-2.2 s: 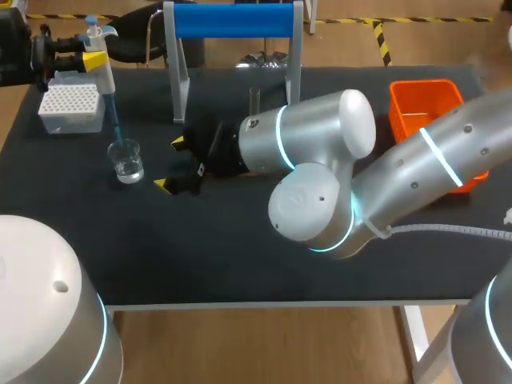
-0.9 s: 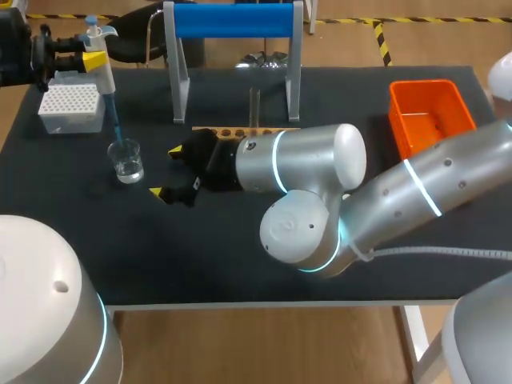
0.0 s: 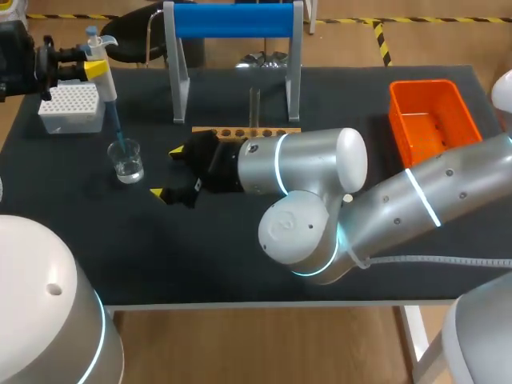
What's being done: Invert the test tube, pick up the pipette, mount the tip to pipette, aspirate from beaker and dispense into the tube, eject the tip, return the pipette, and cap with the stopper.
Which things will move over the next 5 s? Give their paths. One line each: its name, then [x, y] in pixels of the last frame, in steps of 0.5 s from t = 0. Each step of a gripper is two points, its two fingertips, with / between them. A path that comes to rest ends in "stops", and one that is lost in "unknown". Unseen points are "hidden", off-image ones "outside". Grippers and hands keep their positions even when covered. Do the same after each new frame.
white pipette with blue tip: [106, 82] [107, 89] [109, 96] [109, 99] [110, 102] stops
robot's left gripper: [106, 54]/[107, 62] [109, 62]/[109, 70] [110, 69]/[111, 77] [113, 75]/[113, 82] stops
robot's right gripper: [151, 191]/[168, 158] [151, 191]/[168, 158] [151, 191]/[168, 158] [151, 191]/[167, 158] [151, 192]/[168, 159] [151, 192]/[167, 159] [144, 196]/[158, 161] [138, 193]/[147, 155] [136, 165]/[139, 125] [148, 116]/[147, 79] [139, 71]/[137, 64]

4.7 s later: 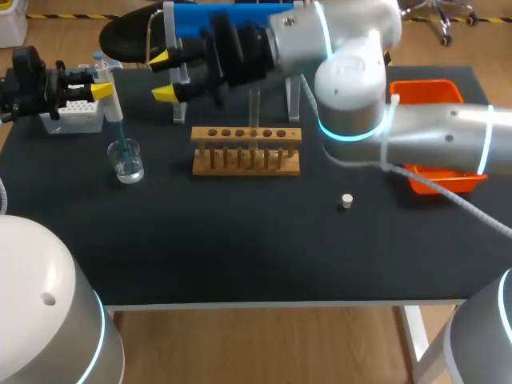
robot's right gripper: [151, 95]/[147, 71] [127, 63]/[127, 63] [99, 57]/[99, 57] [86, 52]/[86, 52] [86, 52]/[86, 52] [84, 54]/[84, 54] [84, 55]/[84, 55] [88, 65]/[88, 65] [85, 59]/[85, 59] [103, 34]/[100, 21] [189, 47]/[183, 15]

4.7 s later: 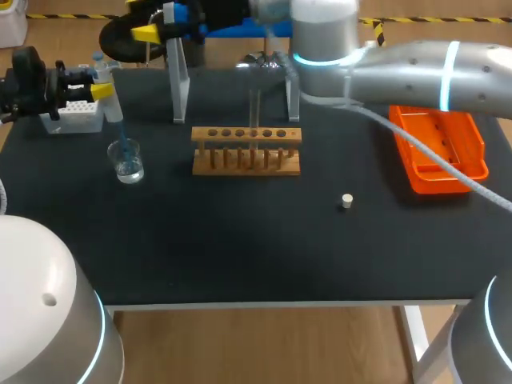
robot's right gripper: [132, 34]/[126, 10] [227, 55]/[222, 25] [293, 85]/[291, 56] [288, 113]/[285, 85] [269, 121]/[268, 93] [252, 123]/[251, 96] [240, 126]/[240, 97] [240, 131]/[240, 102] stops

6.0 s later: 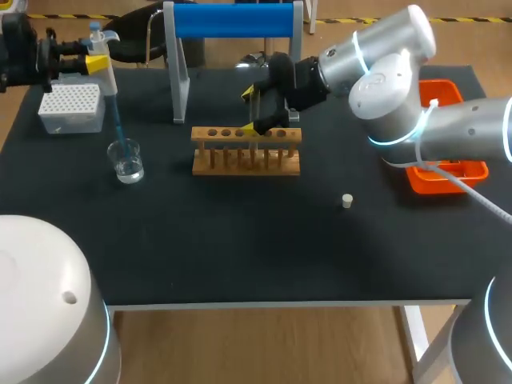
white pipette with blue tip: [106, 77] [137, 49] [174, 21] [199, 20] [224, 20] [238, 19] [246, 19] [251, 19] [253, 20] stops
robot's left gripper: [108, 47]/[108, 56] [118, 18]/[119, 27] outside outside outside outside outside outside outside outside outside

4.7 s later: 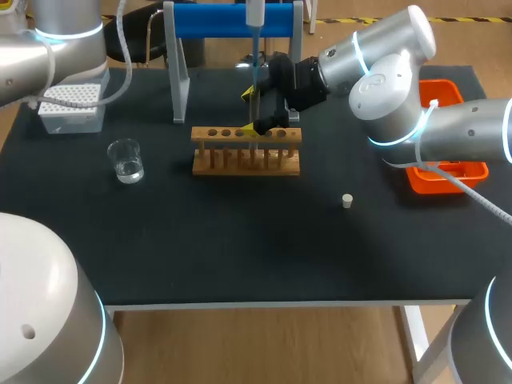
robot's left gripper: outside outside outside outside outside outside outside outside outside outside/[265, 4] outside/[268, 7]

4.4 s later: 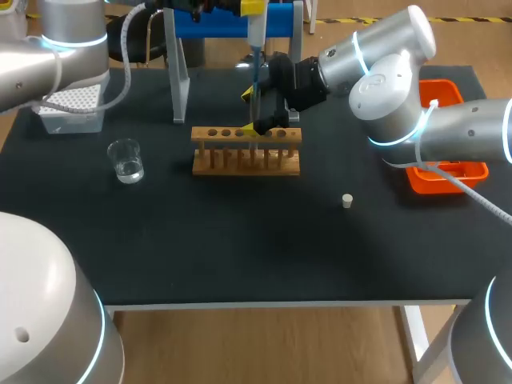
robot's left gripper: outside/[265, 3] outside/[267, 7] [269, 2]/[266, 9] [269, 5]/[266, 12] [269, 7]/[266, 15] [270, 9]/[267, 16] stops
robot's right gripper: [241, 131]/[241, 102] [241, 131]/[241, 102] [241, 131]/[241, 102] [241, 131]/[241, 102] [241, 131]/[241, 102] [241, 131]/[241, 102] [241, 131]/[241, 102] [241, 131]/[241, 102] [263, 124]/[264, 94] [295, 110]/[299, 80] [320, 74]/[326, 43]

